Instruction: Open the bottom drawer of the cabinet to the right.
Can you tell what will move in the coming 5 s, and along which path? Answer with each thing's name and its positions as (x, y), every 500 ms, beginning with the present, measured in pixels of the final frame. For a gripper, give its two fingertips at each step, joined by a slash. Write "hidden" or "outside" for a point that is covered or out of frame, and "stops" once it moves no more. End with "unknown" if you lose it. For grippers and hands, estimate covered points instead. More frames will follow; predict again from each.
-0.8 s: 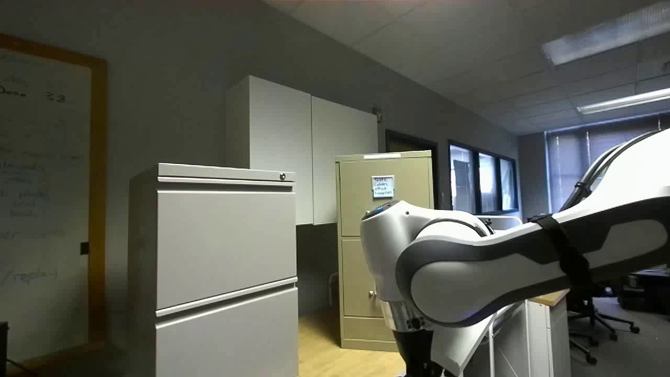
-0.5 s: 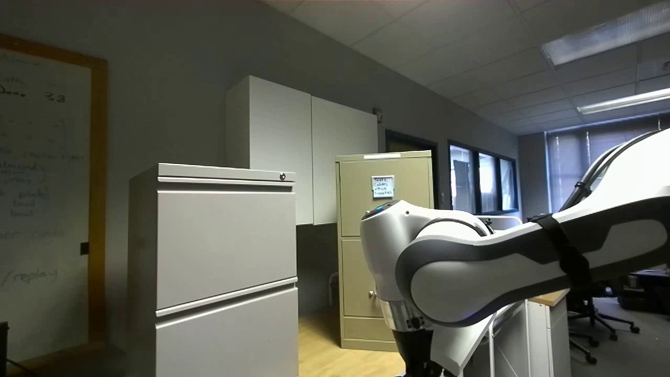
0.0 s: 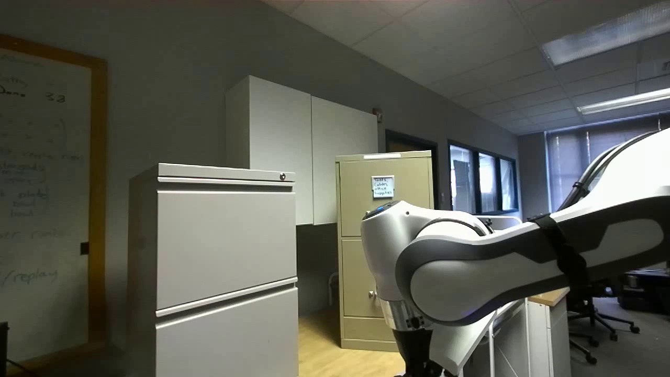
gripper: outside (441, 347)/(412, 370) (430, 303)/(400, 310) (428, 302)/(399, 296) (415, 303)/(391, 288) (403, 297)/(387, 277) (405, 303)/(391, 283) (404, 302)/(392, 283) (396, 314)/(383, 295) (403, 311)/(389, 294) (421, 299)/(406, 286)

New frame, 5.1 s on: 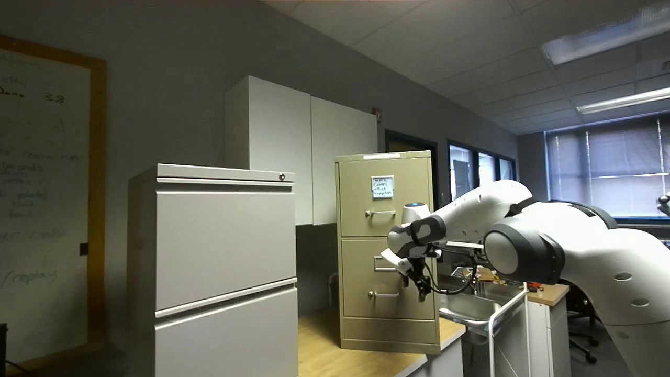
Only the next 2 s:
gripper: (422, 299)/(407, 286) (407, 295)/(390, 281) (407, 294)/(389, 281) (409, 296)/(394, 281) (406, 300)/(393, 283)

